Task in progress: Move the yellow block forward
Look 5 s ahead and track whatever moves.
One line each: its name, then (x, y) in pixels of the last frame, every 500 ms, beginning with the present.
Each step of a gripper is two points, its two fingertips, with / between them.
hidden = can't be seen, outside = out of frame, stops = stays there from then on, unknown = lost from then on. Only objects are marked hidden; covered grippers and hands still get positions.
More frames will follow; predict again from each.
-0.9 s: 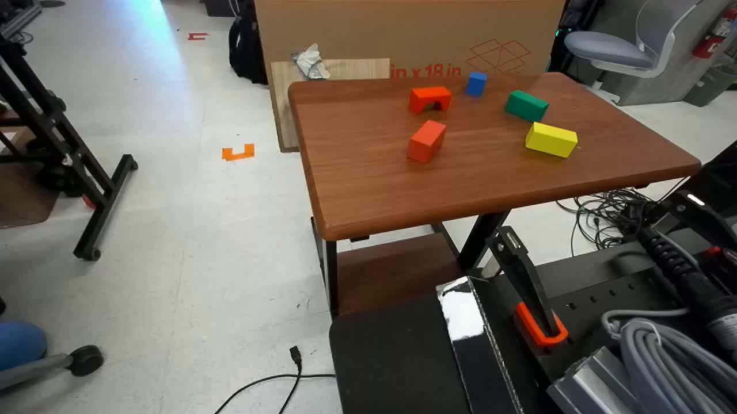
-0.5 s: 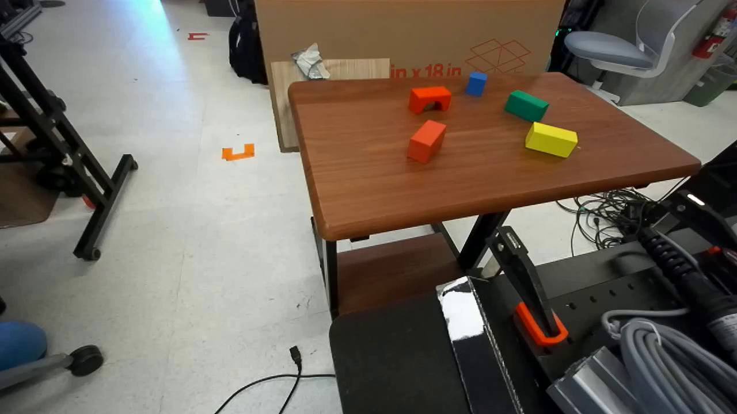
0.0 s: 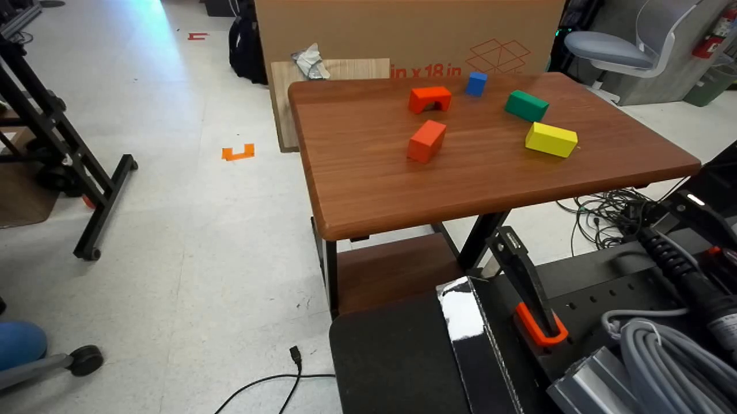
gripper: outside outside outside outside/(679, 20) (682, 83)/(590, 80) (639, 109)/(558, 106) (618, 128)/(543, 125) (605, 131)/(534, 129) (596, 135)/(528, 133) (574, 147)/(525, 145) (569, 139)/(523, 138)

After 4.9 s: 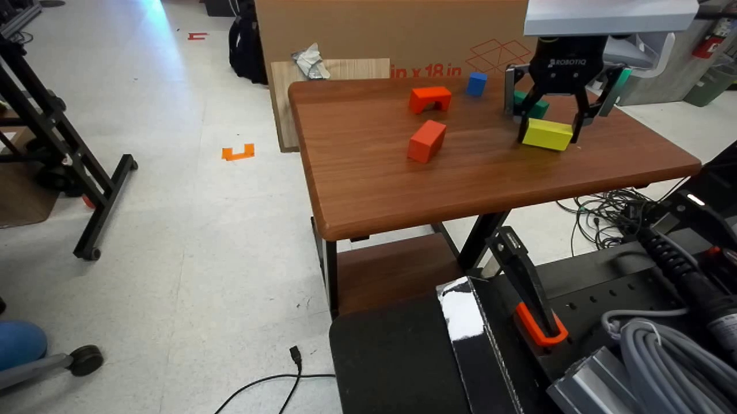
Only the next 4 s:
yellow rectangular block: (547, 135) (575, 97) (582, 82) (588, 69) (580, 88) (562, 94) stops
gripper: (570, 141)/(523, 139) (598, 103)/(547, 105) (607, 81)/(564, 87) (611, 59)/(573, 65) (594, 91)/(561, 97) (576, 97)/(544, 104) (577, 74)/(536, 83) (647, 21)/(597, 31) (695, 13)/(642, 25)

